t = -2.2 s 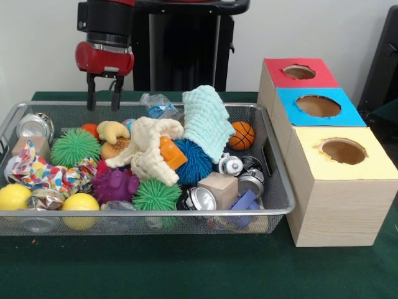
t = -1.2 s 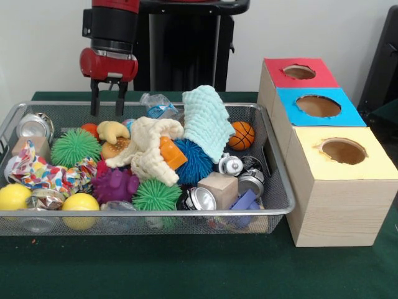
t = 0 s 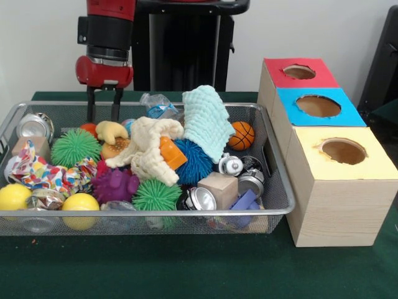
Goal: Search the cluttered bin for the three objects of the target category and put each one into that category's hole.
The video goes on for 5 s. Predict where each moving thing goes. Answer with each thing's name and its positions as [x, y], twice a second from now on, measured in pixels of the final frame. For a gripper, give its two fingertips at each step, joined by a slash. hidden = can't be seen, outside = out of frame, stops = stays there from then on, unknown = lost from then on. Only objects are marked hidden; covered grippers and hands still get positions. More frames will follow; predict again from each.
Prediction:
yellow plush duck: [111, 131] [108, 133] [109, 133] [114, 132] [112, 134] [103, 135] stops
gripper: [110, 122]/[94, 122] [108, 124]/[92, 125] [113, 125]/[98, 126] [120, 127]/[105, 128] [116, 129]/[106, 129] [109, 133]/[109, 133] [114, 132]/[103, 133] [123, 131]/[109, 132] [127, 128]/[114, 130] [123, 126]/[111, 128] [117, 125]/[105, 128]

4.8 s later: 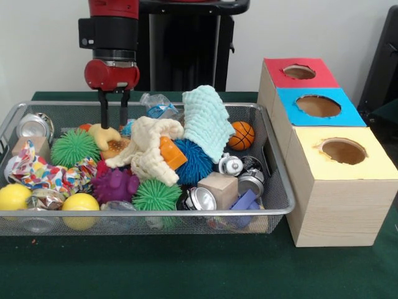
gripper: [121, 126]/[109, 128] [112, 125]/[99, 127] [100, 128]/[86, 130] [95, 138]/[80, 139] [99, 139]/[84, 140] [102, 137]/[89, 139] [106, 134]/[95, 138] stops

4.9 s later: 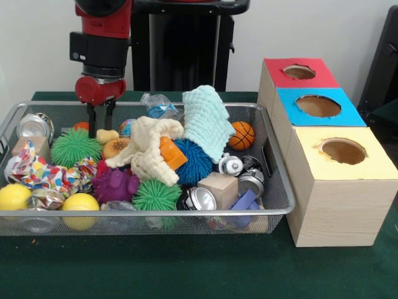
yellow plush duck: [107, 138] [108, 138] [108, 138] [108, 138] [109, 137] [114, 130] [144, 99] [188, 55] [240, 11] [291, 1] [293, 7]
gripper: [106, 133]/[96, 138] [107, 134]/[97, 139] [109, 137]/[98, 142] [110, 141]/[104, 144] [109, 143]/[108, 144] [118, 135]/[118, 135] [149, 101]/[149, 101] [191, 56]/[191, 56] [250, 6]/[249, 6] outside [302, 2]/[301, 3]

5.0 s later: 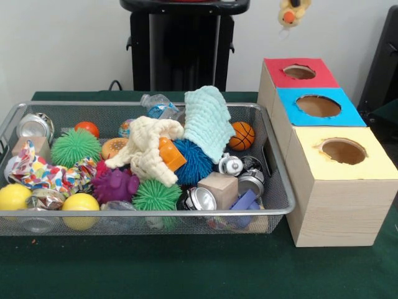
yellow plush duck: [294, 7] [278, 25] [279, 41] [292, 50] [297, 53] hidden hidden hidden hidden hidden hidden
gripper: [299, 5]/[298, 5] [278, 25]/[278, 25] [284, 41]/[283, 41] [296, 50]/[295, 50] [302, 53]/[302, 53] [312, 52]/[303, 58] [320, 51]/[305, 61] [320, 45]/[306, 54] [292, 38]/[277, 41] [272, 26]/[255, 25] [257, 8]/[238, 4]

